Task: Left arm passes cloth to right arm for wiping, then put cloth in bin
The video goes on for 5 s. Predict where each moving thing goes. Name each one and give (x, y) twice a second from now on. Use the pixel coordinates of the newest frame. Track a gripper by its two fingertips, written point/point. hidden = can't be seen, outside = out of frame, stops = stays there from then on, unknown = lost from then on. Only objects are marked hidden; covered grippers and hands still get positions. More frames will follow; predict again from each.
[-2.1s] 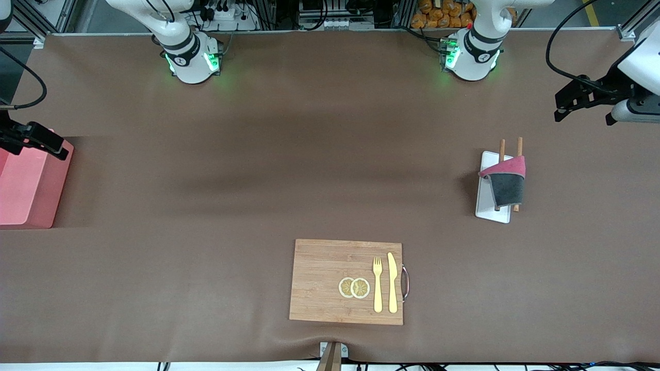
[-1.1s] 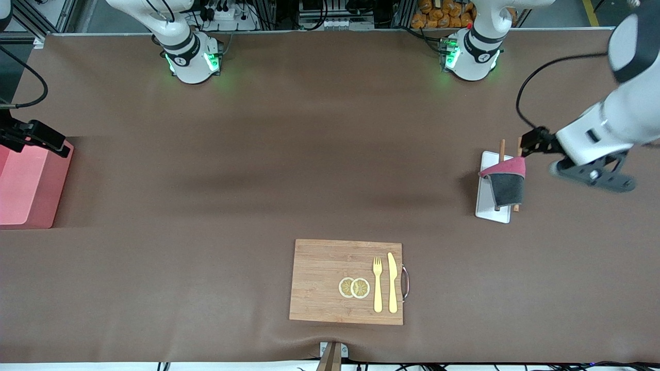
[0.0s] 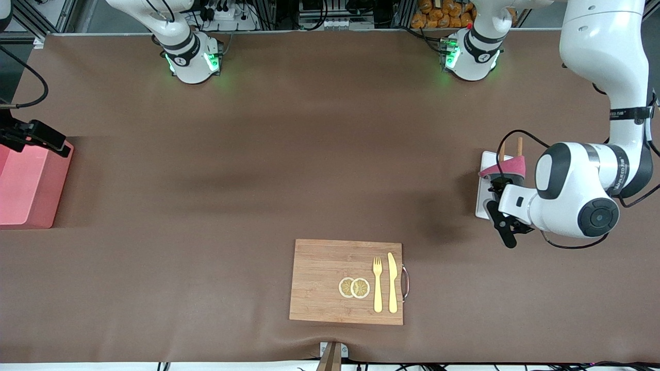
pink and grey cloth: (505, 179) (505, 179) (505, 179) (505, 176) (504, 174) (501, 175) (468, 182) (408, 181) (348, 179) (302, 178) (300, 176)
robot's left gripper: (491, 190)/(505, 217) (496, 188)/(510, 213) (491, 185)/(502, 205) (498, 191)/(502, 197) (503, 196)/(503, 197) (514, 185)/(514, 186) (474, 160)/(475, 160) (390, 150)/(390, 151) (317, 154)/(318, 155) (279, 154)/(280, 154) (263, 151)/(264, 151)
robot's right gripper: (24, 148)/(66, 153) (24, 148)/(67, 153) (25, 149)/(67, 153) (25, 149)/(67, 154) (25, 149)/(67, 154) (26, 149)/(68, 154) (41, 147)/(77, 159) (85, 147)/(92, 176) (141, 158)/(143, 193) (194, 162)/(196, 198) (242, 157)/(248, 190)

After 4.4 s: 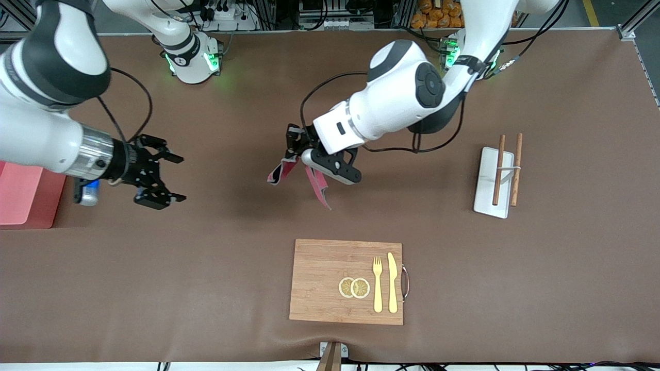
pink and grey cloth: (302, 178) (301, 176) (299, 175) (298, 173) (299, 173) (289, 183) (279, 192) (219, 191) (151, 187) (120, 186) (179, 190)
robot's left gripper: (286, 154)/(287, 154) (265, 151)/(265, 152) (264, 152)/(264, 152) (264, 152)/(264, 153) (258, 151)/(271, 157) (296, 179)/(328, 188) (441, 197)/(472, 196) (515, 184)/(551, 181) (540, 172)/(578, 172) (575, 149)/(621, 154) (563, 116)/(610, 122)
robot's right gripper: (182, 162)/(184, 198) (231, 158)/(235, 193) (264, 145)/(273, 178) (279, 152)/(283, 164) (278, 160)/(279, 160) (277, 167)/(277, 168) (263, 183)/(263, 183) (190, 196)/(190, 197) (114, 189)/(114, 190) (96, 187)/(97, 187) (175, 201)/(176, 201)

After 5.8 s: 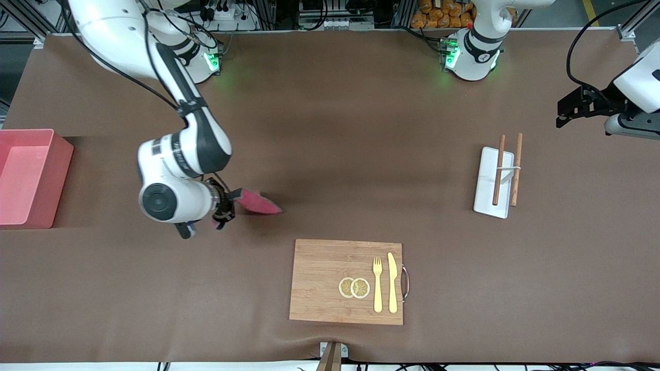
pink and grey cloth: (254, 202) (152, 199) (75, 179) (2, 160) (14, 180) (18, 193) stops
robot's right gripper: (229, 198)/(229, 199) (129, 194)/(130, 195) outside outside outside outside outside/(15, 204) (37, 199)/(70, 210) (57, 176)/(93, 191) (69, 172)/(105, 187) (37, 178)/(72, 191)

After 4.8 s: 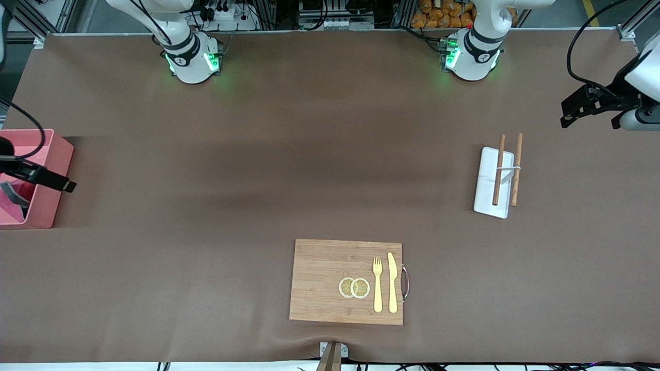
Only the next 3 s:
robot's right gripper: (37, 174)/(73, 188) (50, 157)/(86, 169) (44, 137)/(80, 149) (45, 132)/(81, 145) (43, 129)/(80, 140) (47, 131)/(82, 141) (52, 136)/(85, 146)

